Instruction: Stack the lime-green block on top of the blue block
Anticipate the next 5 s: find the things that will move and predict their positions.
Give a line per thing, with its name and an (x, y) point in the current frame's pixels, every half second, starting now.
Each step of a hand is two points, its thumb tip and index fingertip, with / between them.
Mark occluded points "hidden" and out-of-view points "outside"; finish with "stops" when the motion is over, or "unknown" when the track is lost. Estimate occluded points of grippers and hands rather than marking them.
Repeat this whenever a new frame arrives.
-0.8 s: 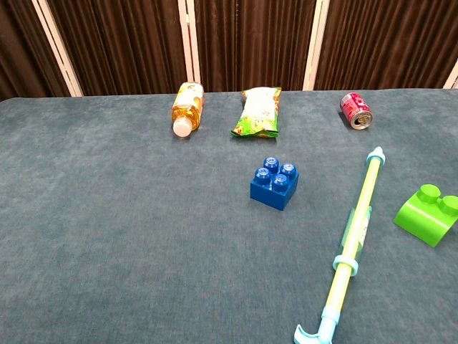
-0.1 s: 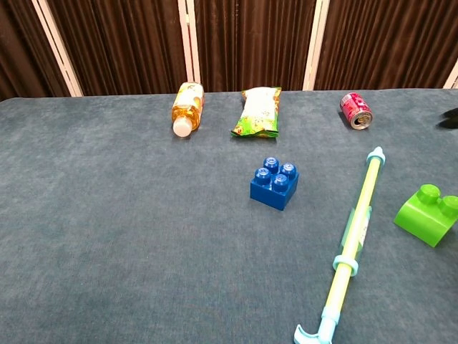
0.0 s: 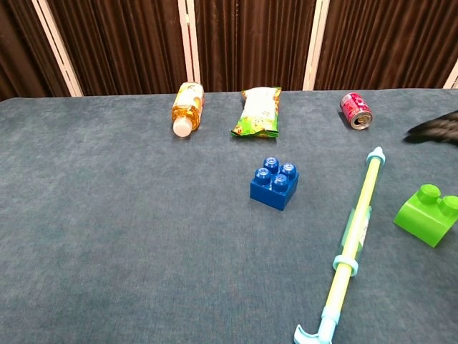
lime-green block: (428, 216) (428, 216) (422, 207) (391, 179) (311, 154) (258, 158) (266, 163) (270, 159) (278, 167) (282, 172) (290, 172)
blue block: (274, 185) (274, 185) (274, 185) (274, 185) (274, 185) (274, 185) (274, 186) (275, 186) (273, 190) (278, 191) (284, 191)
white five-fingered robot hand: (457, 178)/(404, 139) (456, 216)/(387, 174) (445, 231)/(376, 191) (407, 198)/(359, 170) (330, 169)/(279, 150) (276, 168)/(230, 157) (283, 173)/(241, 163) (288, 169)/(245, 160) (295, 178)/(253, 168) (299, 182)/(258, 174) (311, 184)/(246, 169)

